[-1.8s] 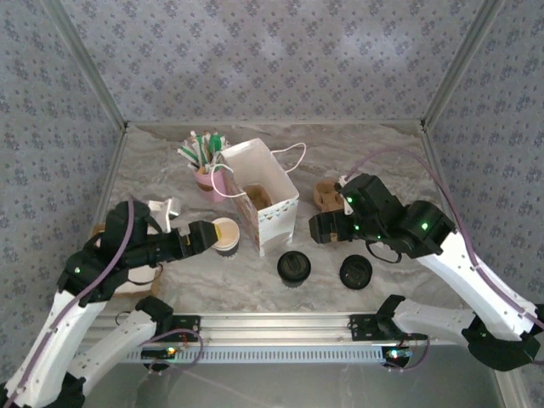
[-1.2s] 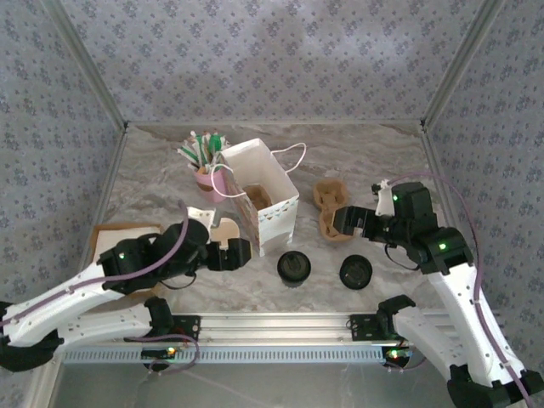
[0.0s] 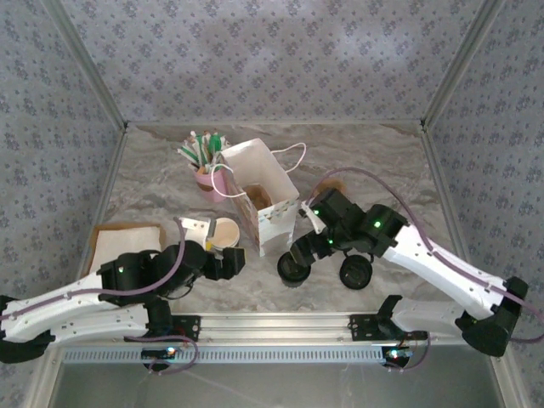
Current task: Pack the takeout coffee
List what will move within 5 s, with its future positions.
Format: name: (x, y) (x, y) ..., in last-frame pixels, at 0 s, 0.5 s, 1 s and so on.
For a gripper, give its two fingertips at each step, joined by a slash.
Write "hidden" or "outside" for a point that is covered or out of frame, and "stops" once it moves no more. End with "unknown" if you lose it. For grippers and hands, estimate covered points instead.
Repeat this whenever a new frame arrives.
black lidded coffee cup: (293, 269) (293, 269) (293, 269) (293, 269) (293, 269) (293, 269) (293, 269) (304, 271) (315, 273) stops
robot's right gripper: (298, 252)/(322, 237) (290, 263)/(314, 244) (284, 271)/(308, 254) (281, 272)/(307, 255) (281, 271)/(306, 255) (280, 270)/(304, 255) (283, 270)/(304, 256) (295, 272)/(315, 260) (303, 276)/(326, 263) (306, 276)/(330, 264) (306, 276)/(332, 264)

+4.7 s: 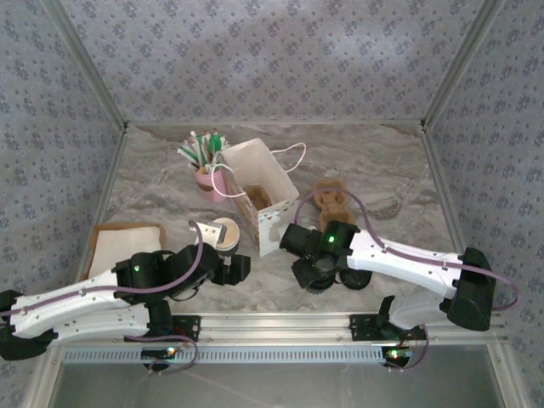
black lidded coffee cup: (319, 275) (319, 275) (319, 275) (320, 275) (320, 275) (320, 275) (320, 275) (322, 270) (324, 260) (327, 250) (321, 234)
robot's left gripper: (217, 252)/(247, 258) (217, 252)/(247, 258) (217, 252)/(248, 258) (218, 252)/(248, 258) (218, 252)/(248, 258) (219, 252)/(248, 258) (219, 252)/(249, 259) (219, 252)/(249, 258) (216, 249)/(246, 255) (194, 194)/(230, 195) (214, 135)/(246, 131)
robot's right gripper: (306, 276)/(330, 264) (307, 276)/(333, 264) (308, 276)/(334, 264) (308, 276)/(334, 266) (307, 277)/(334, 266) (309, 278)/(334, 267) (309, 278)/(335, 267) (311, 277)/(335, 267) (314, 275)/(336, 267) (328, 259)/(352, 252) (328, 237)/(352, 228)

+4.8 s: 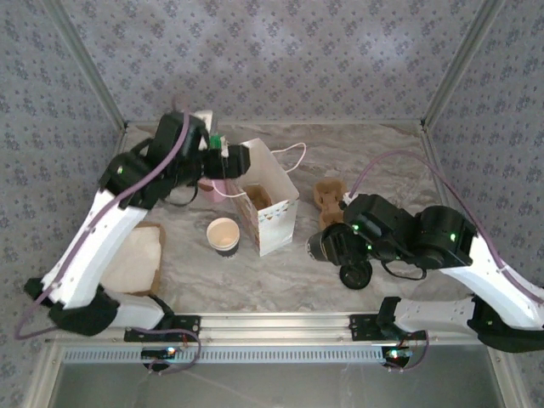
black lidded coffee cup: (329, 244) (310, 219) (295, 198) (295, 194) (298, 198) (298, 199) (298, 205) (297, 214) (297, 223) (297, 230) (297, 233)
white paper bag: (259, 196) (259, 196) (259, 196) (264, 206) (279, 217) (288, 223) stops
robot's left gripper: (207, 158)/(243, 156) (224, 121)/(250, 115) (239, 138)/(263, 131) (250, 156)/(274, 149) (265, 169)/(289, 164) (280, 171)/(305, 166) (266, 143)/(292, 137) (240, 146)/(266, 139) (214, 171)/(240, 166) (206, 198)/(231, 195) (209, 205)/(233, 204)
robot's right gripper: (331, 246)/(355, 238) (313, 223)/(337, 212) (299, 202)/(323, 191) (299, 196)/(323, 186) (301, 200)/(325, 190) (304, 202)/(328, 192) (294, 206)/(318, 195) (292, 215)/(315, 203) (289, 224)/(311, 211) (287, 229)/(307, 216) (288, 230)/(309, 218)

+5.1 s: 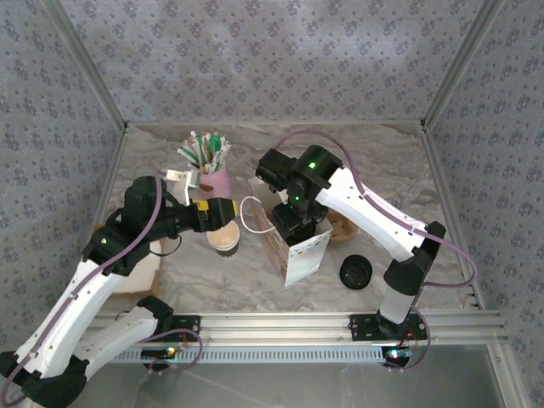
robot's left gripper: (214, 206)/(236, 205) (238, 212)/(250, 214) (241, 214)/(252, 216) (241, 215)/(252, 217) (241, 221)/(249, 222) (237, 223)/(246, 224) stops
robot's right gripper: (288, 230)/(309, 218) (288, 233)/(309, 221) (292, 239)/(312, 227) stops

